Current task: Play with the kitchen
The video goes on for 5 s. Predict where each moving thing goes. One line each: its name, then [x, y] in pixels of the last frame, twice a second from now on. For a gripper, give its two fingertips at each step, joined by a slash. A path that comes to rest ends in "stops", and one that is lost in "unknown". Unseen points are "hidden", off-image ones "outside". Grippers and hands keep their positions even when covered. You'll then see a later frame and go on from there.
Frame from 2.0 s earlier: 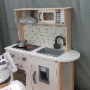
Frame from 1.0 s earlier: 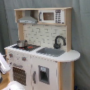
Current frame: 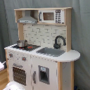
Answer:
white robot gripper: [0, 56]/[5, 62] [0, 58]/[2, 61] outside outside [0, 60]/[4, 62] [0, 58]/[7, 60] [2, 56]/[10, 58] [5, 55]/[13, 56] [8, 54]/[14, 56] [9, 55]/[12, 56] [9, 55]/[12, 56]

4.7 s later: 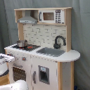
white robot gripper: [9, 55]/[12, 56] [9, 55]/[12, 56] [9, 54]/[12, 57] [9, 54]/[12, 57] [10, 54]/[12, 57] [10, 54]/[12, 57] [10, 53]/[12, 57] [8, 52]/[10, 58] [6, 51]/[9, 59] [4, 51]/[8, 59] [2, 52]/[7, 59]

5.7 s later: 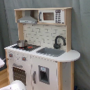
white robot gripper: [0, 53]/[5, 59] [0, 56]/[3, 59] [0, 58]/[1, 59] [0, 57]/[2, 59] [0, 54]/[3, 56] [0, 50]/[5, 51] [0, 47]/[7, 48] [2, 44]/[9, 44] [4, 40]/[12, 40] [8, 38]/[15, 38] [13, 36]/[21, 36]

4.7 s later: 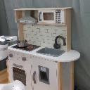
white robot gripper: [9, 37]/[17, 37] [15, 36]/[22, 36] [19, 33]/[27, 33] [22, 29]/[30, 29] [26, 26]/[33, 25] [30, 22]/[36, 22] [35, 20]/[39, 21] [38, 19]/[41, 19] [38, 19]/[40, 19] [37, 19]/[39, 20] [36, 20]/[40, 20]

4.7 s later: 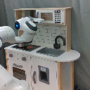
white robot gripper: [37, 19]/[39, 20] [36, 20]/[40, 20] [35, 20]/[41, 20] [31, 22]/[38, 23] [27, 25]/[35, 26] [21, 30]/[28, 31] [15, 35]/[22, 36] [9, 40]/[16, 41] [3, 45]/[11, 46] [0, 51]/[7, 52] [0, 56]/[4, 57]

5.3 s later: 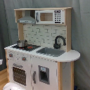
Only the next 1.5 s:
white robot gripper: [0, 59]/[3, 60] [0, 64]/[2, 64] [0, 67]/[2, 68] [0, 70]/[2, 70]

